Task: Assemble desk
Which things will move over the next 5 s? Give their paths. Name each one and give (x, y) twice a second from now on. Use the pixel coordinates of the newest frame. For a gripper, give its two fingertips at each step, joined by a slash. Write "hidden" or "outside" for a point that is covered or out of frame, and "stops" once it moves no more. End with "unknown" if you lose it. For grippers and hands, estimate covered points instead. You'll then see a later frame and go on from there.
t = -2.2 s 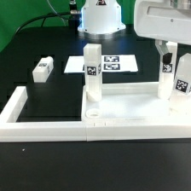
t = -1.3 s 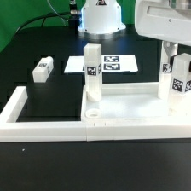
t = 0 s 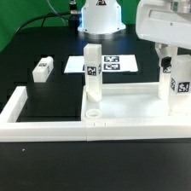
gripper: (168, 68)/outside (164, 73)/outside (171, 73)/outside (174, 73)/(188, 77) (179, 72)/(182, 78) (170, 71)/outside (164, 73)/outside (166, 75)/outside (173, 75)/(189, 78) (175, 73)/(180, 79) (170, 71)/(186, 81)

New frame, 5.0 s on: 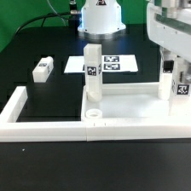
white desk leg: (181, 87) (181, 87) (180, 87) (179, 87) (180, 87) (181, 87) (181, 87) (181, 87) (180, 87) (177, 87) (170, 87)
white desk leg: (93, 72) (93, 72) (93, 72) (93, 72) (93, 72) (93, 72) (93, 72) (93, 72) (93, 72) (93, 71) (94, 65)
white desk top: (136, 106) (136, 106) (136, 106) (136, 106) (136, 106) (136, 106) (136, 106) (136, 106) (136, 106) (135, 105) (128, 102)
gripper: (170, 71)/(186, 81) (170, 72)/outside (161, 80)/outside (171, 80)/(188, 81) (173, 77)/(181, 83) (173, 75)/(178, 83) (169, 73)/outside (161, 81)/outside (171, 81)/(187, 83) (178, 80)/(188, 85) (175, 81)/(176, 89)

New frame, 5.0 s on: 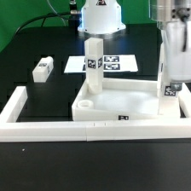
white desk leg: (170, 87) (164, 87) (160, 87) (160, 87) (160, 87) (160, 87) (160, 87) (160, 87) (158, 87) (152, 87) (152, 87)
white desk leg: (94, 65) (95, 64) (95, 64) (95, 64) (95, 64) (95, 64) (95, 64) (95, 64) (97, 63) (100, 61) (100, 61)
white desk top: (128, 102) (125, 101) (123, 101) (123, 101) (123, 101) (123, 101) (123, 101) (123, 100) (123, 100) (122, 98) (122, 98)
gripper: (175, 81)/(176, 89) (171, 82)/(168, 89) (172, 52)/(171, 65) (169, 48)/(168, 61) (143, 31)/(149, 38) (111, 23)/(128, 26) (74, 38)/(99, 38) (40, 57)/(67, 56) (34, 67)/(59, 67) (24, 65)/(48, 64) (26, 69)/(49, 69)

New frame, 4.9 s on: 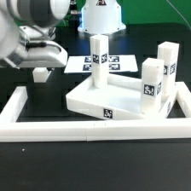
white desk leg: (43, 69) (43, 69) (43, 70) (44, 66) (47, 57) (48, 52) (55, 45) (60, 43) (62, 50) (74, 60) (80, 65)
gripper: (26, 67)/(49, 66) (25, 69)/(48, 69) (31, 70)/(48, 71) (34, 70)/(44, 71) (38, 54)/(49, 55) (35, 48)/(47, 49) (46, 28)/(58, 29) (46, 32)/(59, 33) (56, 34)/(70, 35) (68, 42)/(82, 43) (75, 48)/(88, 49)

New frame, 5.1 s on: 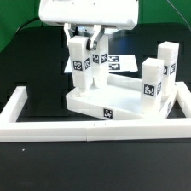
white desk leg: (152, 87) (155, 86) (157, 85) (159, 84) stops
white desk leg: (81, 66) (80, 68) (80, 71) (80, 73) stops
white desk leg: (100, 61) (98, 61) (97, 62) stops
gripper: (75, 48)/(88, 49) (71, 48)/(84, 50) (71, 55)/(83, 57) (75, 57)/(89, 59) (68, 56)/(96, 61) (65, 54)/(94, 58) (65, 54)/(94, 59) (61, 49)/(90, 52) (59, 56)/(88, 59) (66, 54)/(95, 56) (68, 51)/(95, 51)

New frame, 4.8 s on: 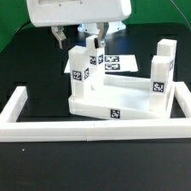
white desk leg: (159, 84) (159, 84) (160, 84) (161, 84) (170, 84) (171, 84) (171, 84) (171, 84) (175, 83) (178, 82) (176, 84)
white desk leg: (80, 73) (80, 73) (80, 73) (80, 75) (83, 79) (85, 80) (87, 81) (87, 81) (85, 82) (88, 83) (91, 84)
white desk leg: (96, 62) (96, 62) (96, 62) (95, 63) (94, 66) (93, 67) (93, 67) (93, 67) (93, 68) stops
white desk top: (123, 98) (123, 98) (123, 98) (124, 99) (128, 101) (129, 102) (129, 102) (129, 102) (132, 102) stops
gripper: (67, 48)/(95, 48) (67, 51)/(95, 51) (75, 51)/(87, 51) (76, 53)/(84, 55) (86, 55)/(84, 57) (84, 60)/(97, 64) (79, 63)/(104, 65) (75, 73)/(104, 73) (84, 73)/(95, 74) (93, 72)/(95, 77) (91, 71)/(94, 79)

